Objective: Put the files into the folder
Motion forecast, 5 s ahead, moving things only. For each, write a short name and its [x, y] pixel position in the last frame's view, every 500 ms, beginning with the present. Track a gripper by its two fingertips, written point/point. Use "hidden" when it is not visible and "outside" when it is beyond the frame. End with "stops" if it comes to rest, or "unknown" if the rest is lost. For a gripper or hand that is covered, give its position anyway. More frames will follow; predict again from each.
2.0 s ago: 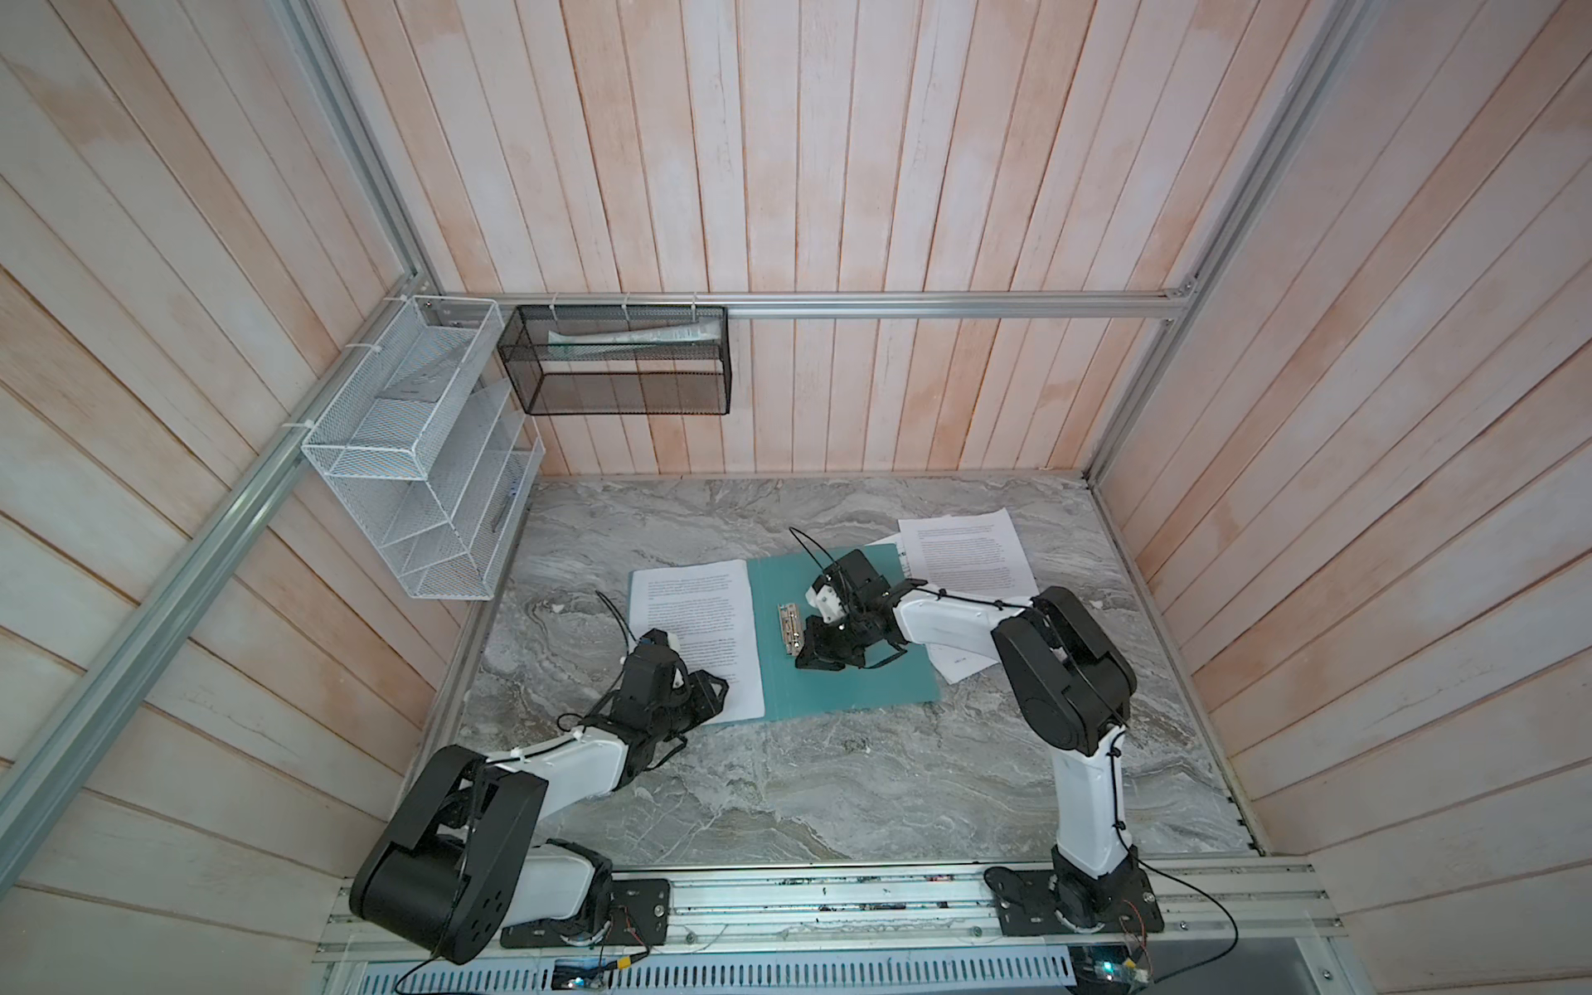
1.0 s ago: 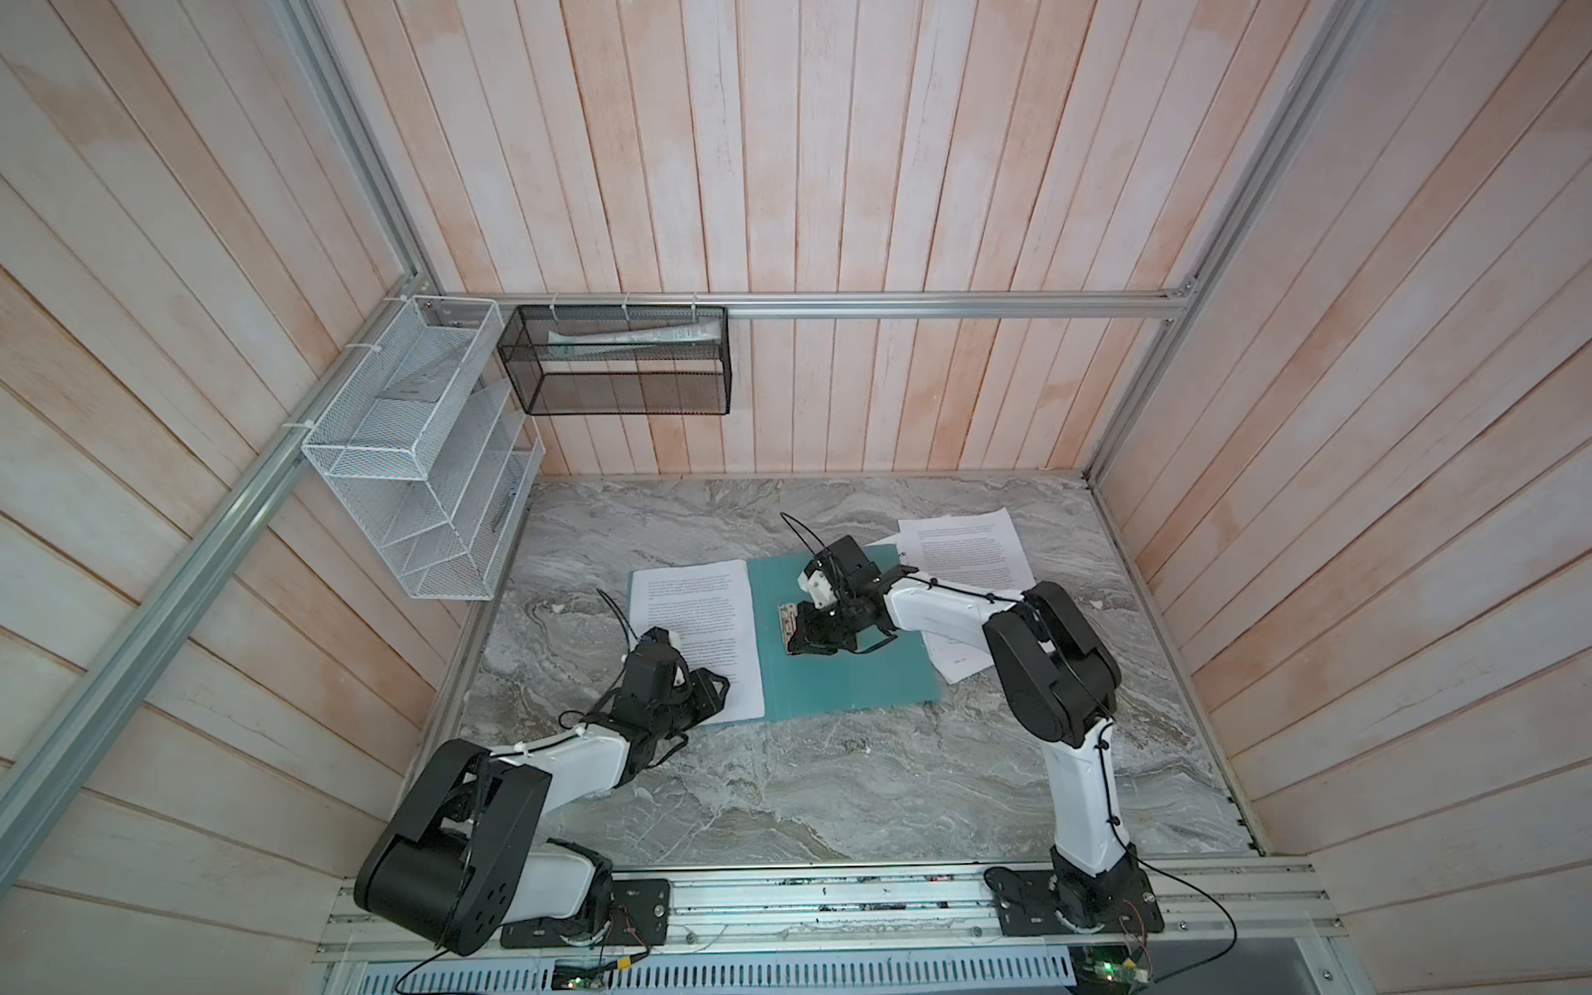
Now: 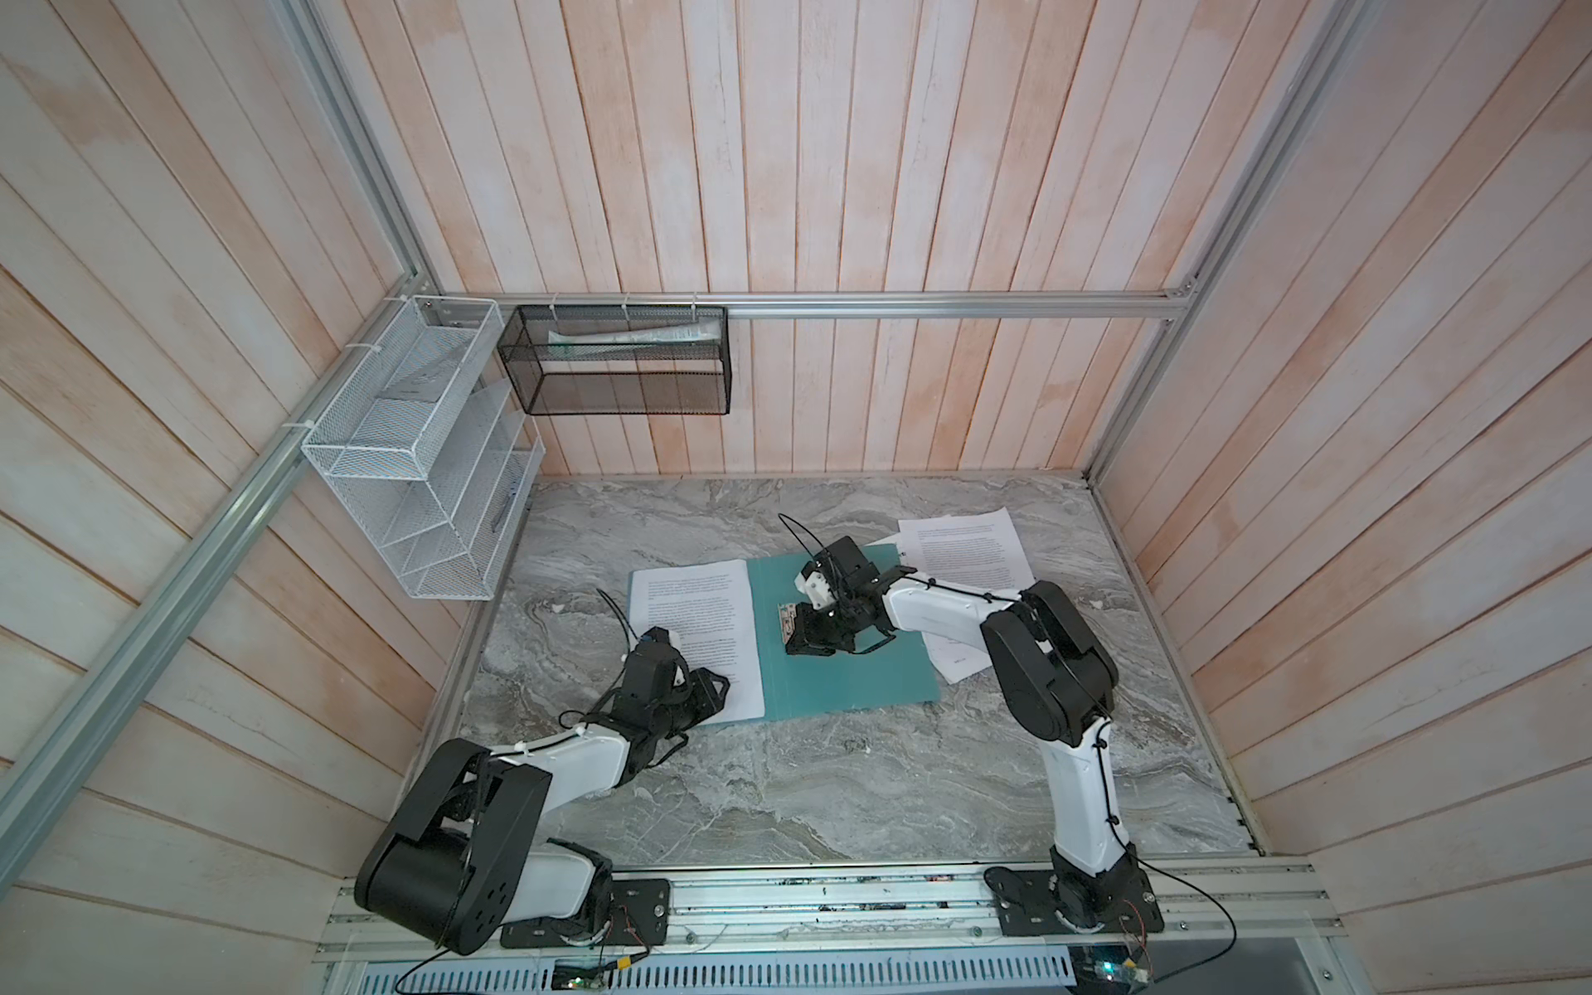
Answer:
robot's right gripper: [786, 649]/[788, 649] [789, 650]/[789, 650] [797, 652]/[797, 652] [804, 643]/[804, 643] stops

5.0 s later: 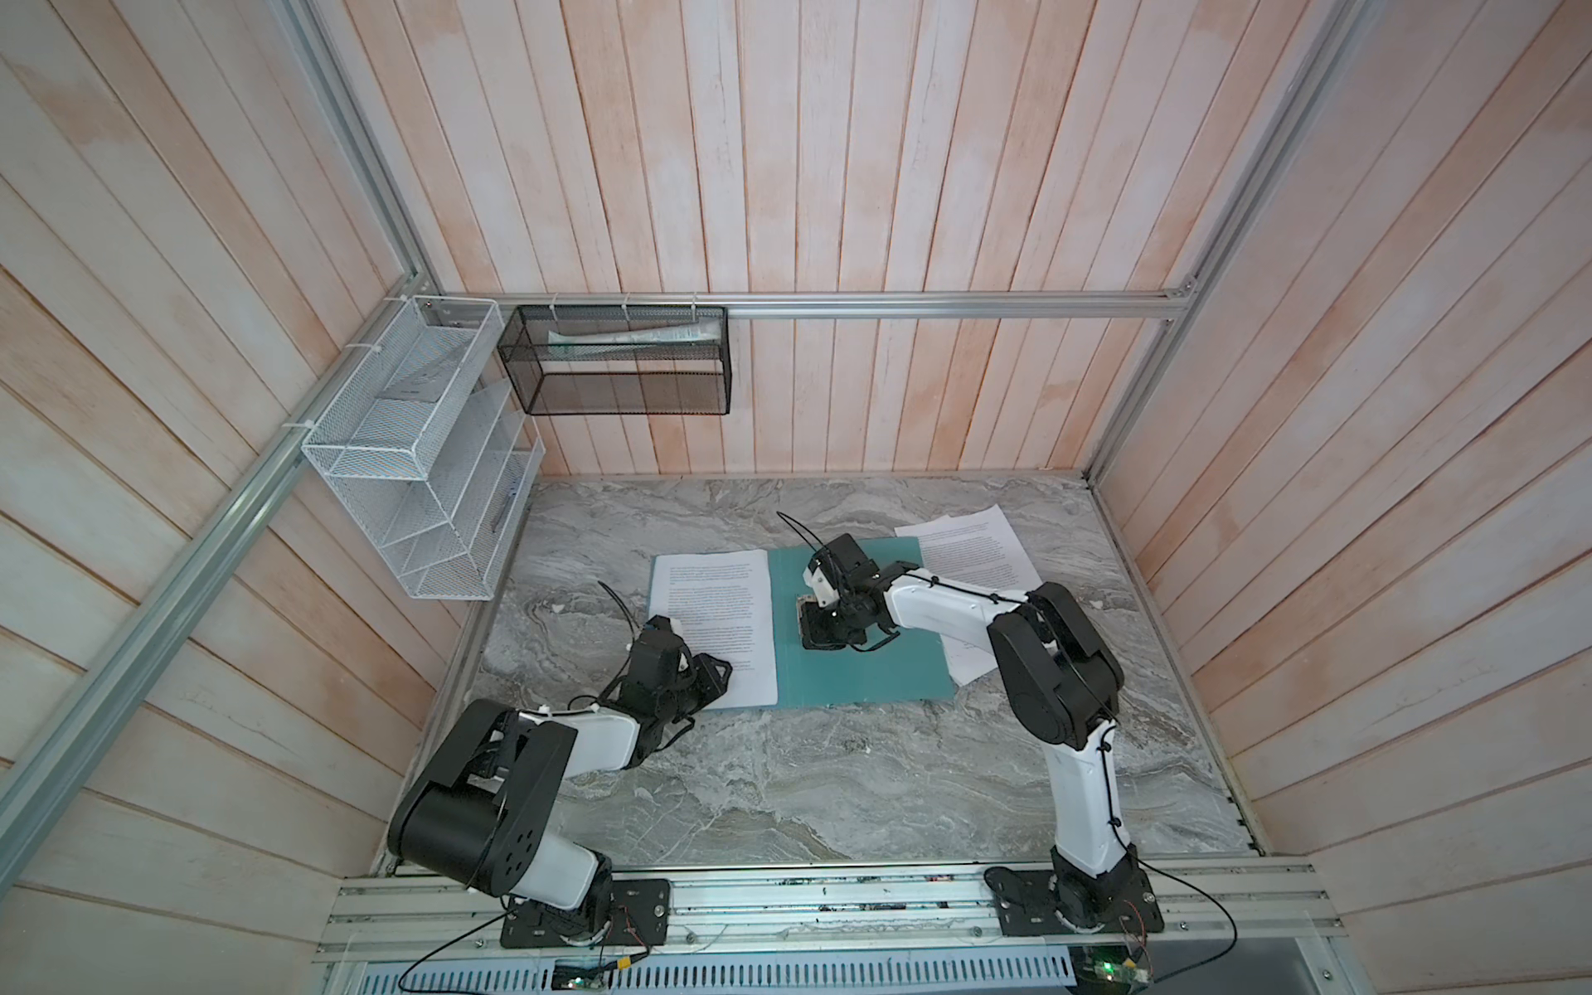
robot's left gripper: [715, 679]/[728, 670] [715, 679]/[728, 670] [713, 680]/[726, 671] [703, 689]/[715, 679] [698, 699]/[710, 687] [689, 702]/[710, 683] [696, 623]/[734, 605] [727, 634]/[764, 622] [734, 639]/[770, 627] [732, 654]/[766, 640] [732, 659]/[766, 646]
robot's right gripper: [808, 645]/[808, 645] [806, 639]/[806, 639] [801, 629]/[808, 631] [816, 613]/[818, 614] [788, 665]/[788, 665] [777, 557]/[780, 559] [920, 516]/[931, 519] [1011, 519]/[1027, 525] [1034, 567]/[1050, 572] [1023, 574]/[1033, 580] [1031, 575]/[1031, 575]

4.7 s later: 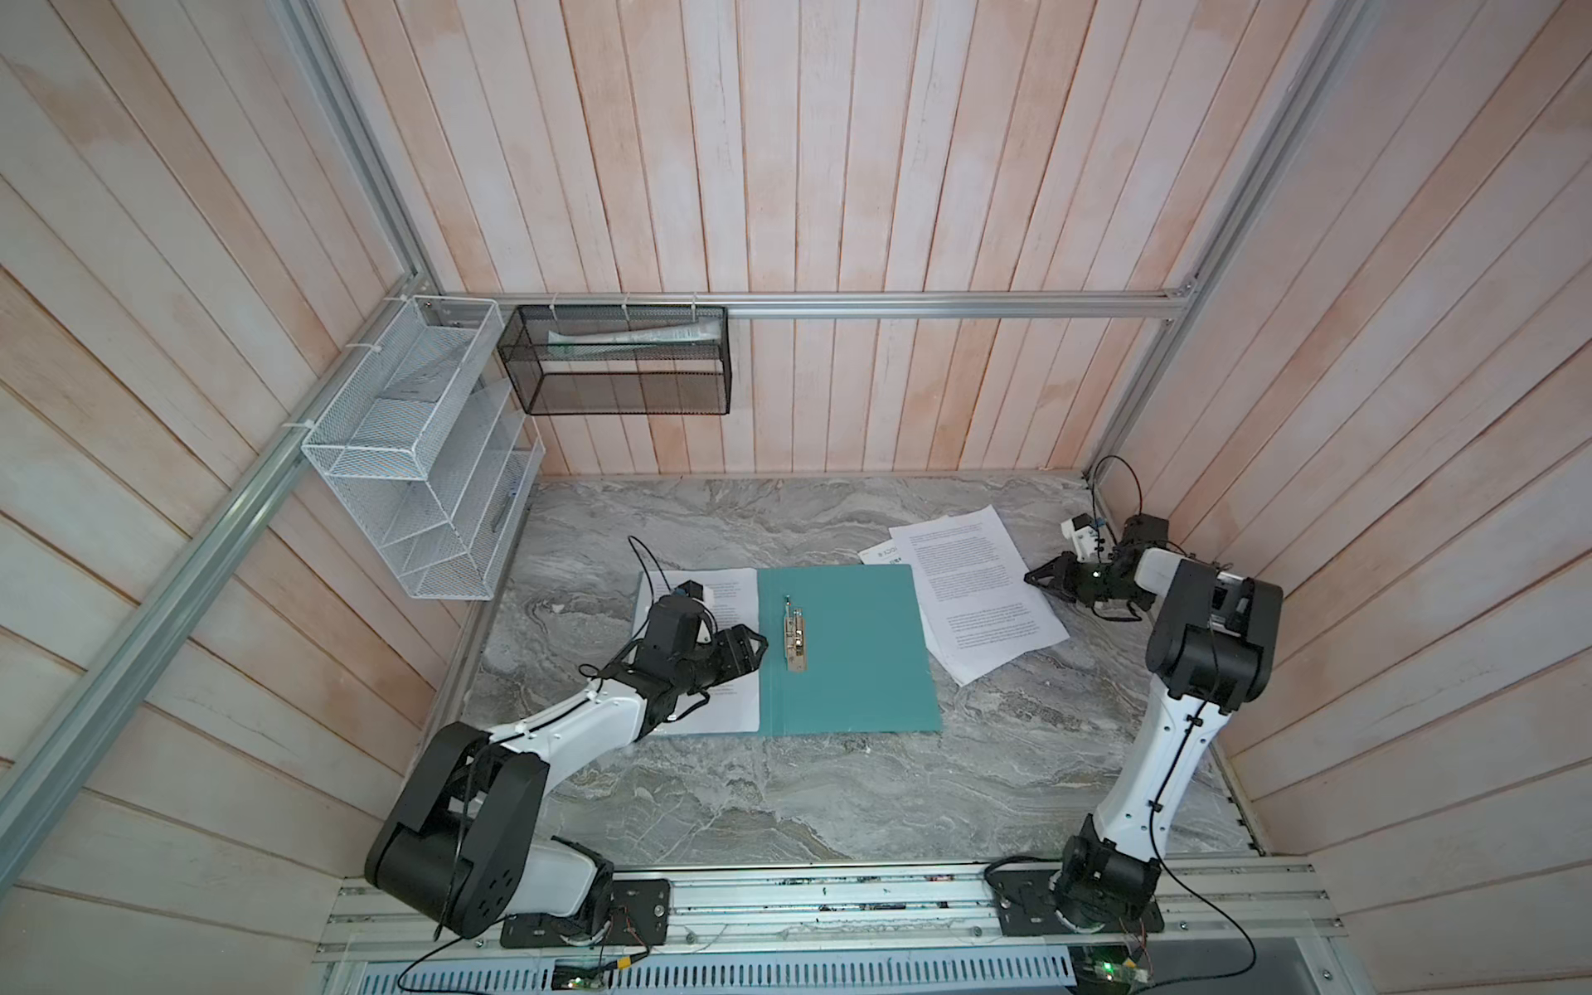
white sheet with dense paragraphs: [975, 587] [985, 580] [975, 587] [975, 587] [975, 587] [975, 587] [972, 584] [969, 581] [959, 559] [928, 508] [866, 570]
robot's right gripper: [1026, 577]/[1028, 579] [1037, 563]/[1037, 563] [1015, 536]/[1015, 536] [1015, 516]/[1023, 522] [1012, 536]/[1017, 541] [1007, 538]/[1010, 544] [997, 540]/[1000, 545] [987, 548]/[987, 548] [995, 513]/[995, 513] [978, 470]/[978, 470] [903, 562]/[903, 562]

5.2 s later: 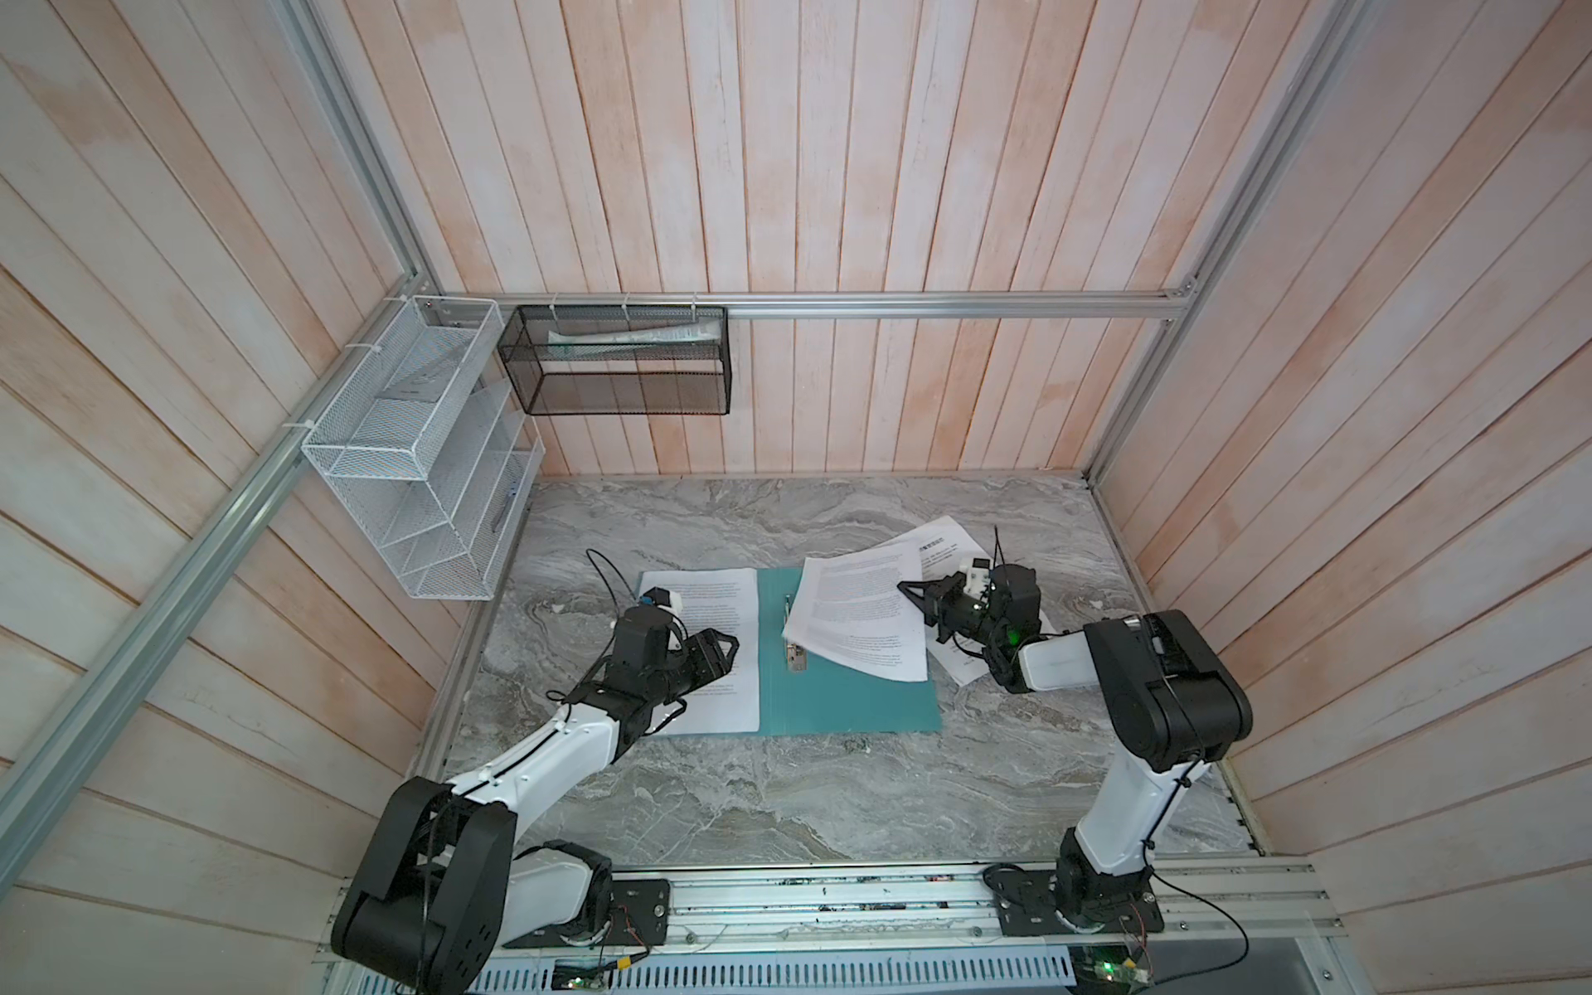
white sheet with dense paragraphs: [856, 612] [858, 632] [853, 627] [853, 633] [854, 639] stops
robot's right gripper: [900, 585]/[900, 585] [902, 594]/[902, 594] [881, 585]/[881, 585] [880, 595]/[880, 595] [889, 600]/[889, 600] [892, 597]/[892, 597] [878, 599]/[887, 610] [927, 582]/[964, 596] [910, 610]/[936, 622] [898, 606]/[923, 617] [888, 606]/[915, 616]

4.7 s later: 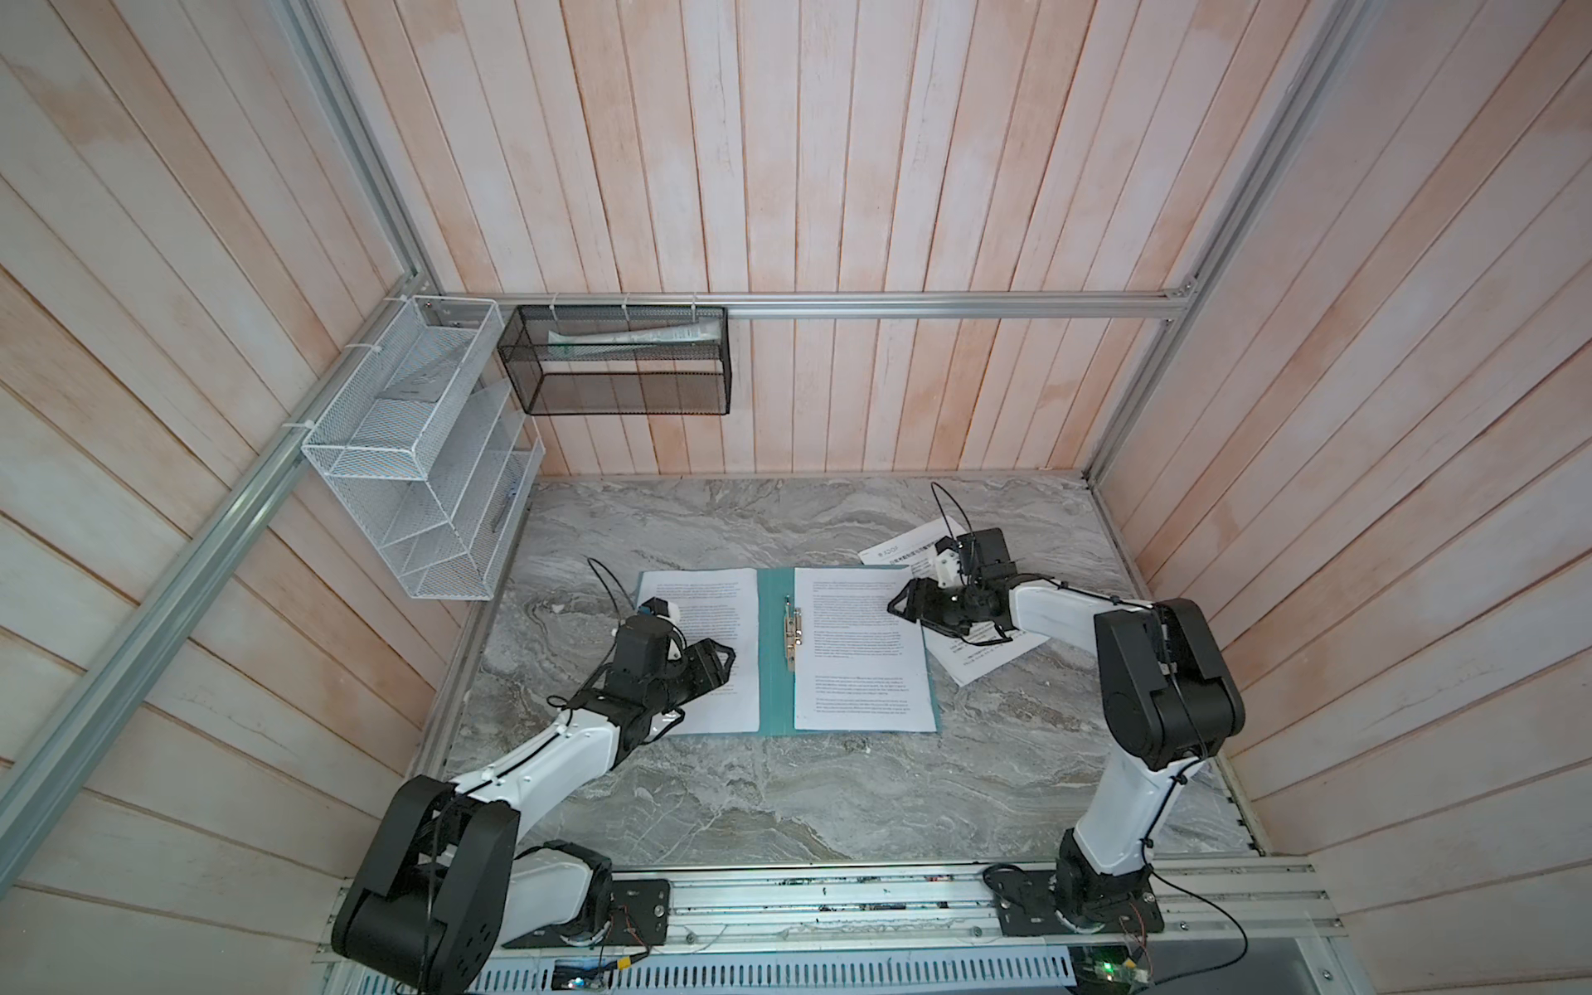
white sheet with heading and list: [955, 597] [955, 597] [955, 597] [955, 597] [954, 597] [947, 601] [950, 600] [985, 553] [949, 528] [913, 599] [889, 641]
robot's right gripper: [890, 607]/[916, 617] [904, 594]/[933, 603] [983, 527]/[1011, 532] [1010, 555]/[1031, 562] [1004, 574]/[1019, 581] [975, 584]/[979, 589] [982, 591]/[982, 591] [1013, 522]/[1013, 522] [980, 488]/[980, 488] [920, 594]/[920, 594] [935, 623]/[935, 624]

